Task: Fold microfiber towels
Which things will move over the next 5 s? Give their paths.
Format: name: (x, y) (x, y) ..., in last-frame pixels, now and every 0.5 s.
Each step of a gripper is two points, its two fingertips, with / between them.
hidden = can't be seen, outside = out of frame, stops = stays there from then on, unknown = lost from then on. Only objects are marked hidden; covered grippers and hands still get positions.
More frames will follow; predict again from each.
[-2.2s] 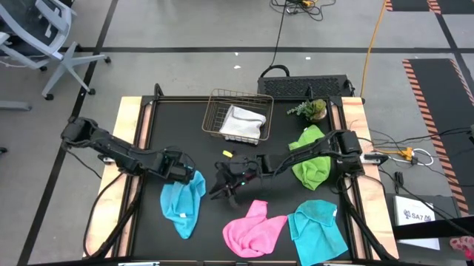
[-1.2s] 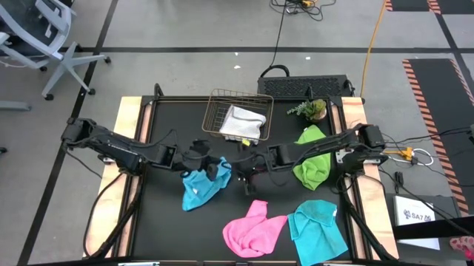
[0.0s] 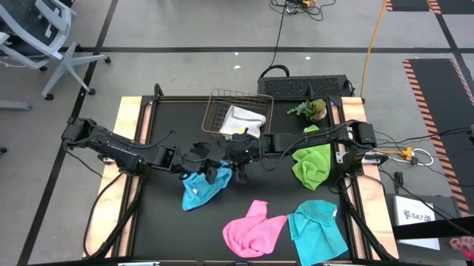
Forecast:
light blue microfiber towel: (205, 185) (205, 185) (205, 185) (205, 186) (205, 186) (205, 186) (205, 185) (205, 185) (205, 185) (207, 183) (238, 163)
left gripper: (221, 166)/(221, 164) (220, 168)/(221, 166) (220, 170)/(221, 168) (219, 170)/(220, 168) (219, 169)/(220, 167) (220, 169)/(221, 167) (220, 169)/(220, 167) (219, 169)/(220, 167) (218, 169)/(220, 164) (213, 159)/(218, 150) (210, 160)/(215, 154)
right gripper: (217, 143)/(221, 159) (218, 141)/(222, 158) (218, 139)/(223, 157) (220, 140)/(222, 161) (222, 147)/(222, 166) (224, 155)/(223, 172) (223, 161)/(223, 172) (221, 164)/(223, 167) (223, 163)/(224, 166) (227, 161)/(229, 163) (238, 135)/(239, 137)

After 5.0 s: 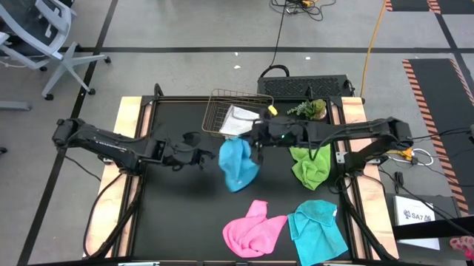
left gripper: (210, 160)/(215, 154) (227, 177)/(233, 169) (240, 188)/(247, 179) (241, 192)/(248, 183) (238, 190)/(248, 182) (242, 188)/(252, 179) (244, 187)/(254, 179) (250, 183)/(253, 180) (250, 181)/(252, 179) (245, 179)/(246, 177) (212, 157)/(213, 155)
right gripper: (238, 135)/(239, 137) (241, 136)/(242, 138) (241, 136)/(242, 138) (241, 136)/(242, 138) (241, 136)/(242, 138) (241, 136)/(242, 138) (240, 135)/(240, 137) (240, 134)/(241, 137) (240, 134)/(241, 137) (244, 137)/(244, 139) (250, 135)/(251, 137)

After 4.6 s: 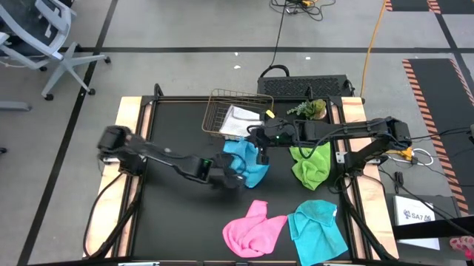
light blue microfiber towel: (245, 161) (230, 160) (224, 154) (216, 141) (213, 139) (212, 132) (215, 138) (220, 157) (225, 175) (228, 183) (228, 182)
left gripper: (244, 179)/(245, 177) (204, 151)/(205, 149) (188, 136)/(188, 134) (182, 131)/(182, 129) (178, 130)/(178, 128) (176, 123)/(176, 121) (179, 136)/(179, 134) (187, 170)/(188, 167) (201, 205)/(202, 203) (212, 219)/(214, 217) (211, 208)/(213, 205)
right gripper: (244, 137)/(245, 140) (252, 134)/(253, 137) (258, 143)/(258, 145) (251, 121)/(251, 123) (245, 120)/(245, 122) (243, 112)/(243, 114) (246, 124)/(246, 126) (252, 157)/(253, 160) (261, 189)/(262, 191) (264, 196)/(266, 198) (259, 180)/(260, 182)

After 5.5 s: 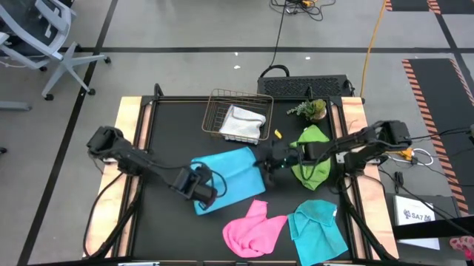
left gripper: (210, 196)/(212, 194) (205, 175)/(207, 174) (200, 163)/(204, 161) (198, 161)/(205, 158) (196, 159)/(206, 154) (204, 151)/(215, 145) (211, 144)/(221, 139) (213, 140)/(223, 137) (216, 137)/(224, 135) (218, 138)/(227, 136) (221, 140)/(230, 137)
right gripper: (253, 163)/(255, 166) (253, 158)/(254, 160) (252, 154)/(253, 157) (251, 150)/(251, 157) (250, 147)/(249, 157) (251, 137)/(250, 149) (250, 135)/(250, 147) (248, 145)/(249, 152) (245, 154)/(247, 157) (246, 152)/(248, 154) (247, 149)/(249, 151)

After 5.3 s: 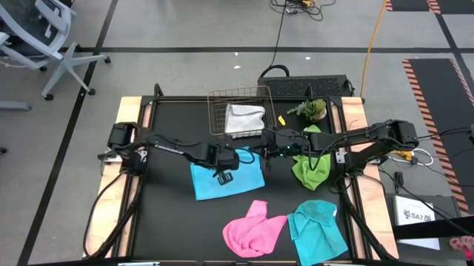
left gripper: (222, 141)/(231, 138) (219, 134)/(228, 132) (218, 127)/(226, 125) (218, 122)/(225, 120) (219, 121)/(226, 119) (221, 120)/(226, 118) (214, 123)/(222, 123) (205, 133)/(217, 133) (208, 154)/(221, 152) (209, 170)/(221, 167) (207, 168)/(218, 164)
right gripper: (248, 147)/(250, 149) (251, 143)/(253, 146) (257, 137)/(258, 140) (262, 131)/(263, 135) (266, 124)/(267, 132) (270, 118)/(270, 129) (272, 119)/(270, 132) (271, 130)/(267, 145) (270, 145)/(263, 161) (263, 156)/(258, 175) (252, 166)/(256, 184)

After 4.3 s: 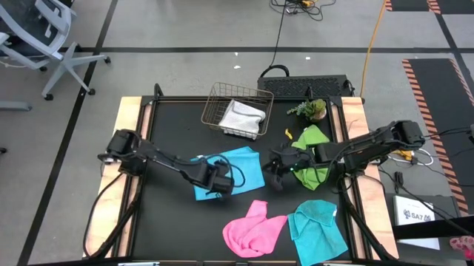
light blue microfiber towel: (227, 174) (227, 174) (229, 175) (237, 182) stops
left gripper: (212, 172)/(224, 169) (207, 168)/(218, 164) (207, 168)/(218, 164) (207, 168)/(218, 163) (206, 163)/(218, 160) (205, 158)/(218, 156) (204, 158)/(217, 156) (203, 157)/(216, 155) stops
right gripper: (270, 150)/(261, 168) (255, 163)/(255, 182) (251, 171)/(257, 188) (255, 178)/(262, 193) (258, 171)/(260, 174) (259, 164)/(261, 166) (261, 158)/(263, 160) stops

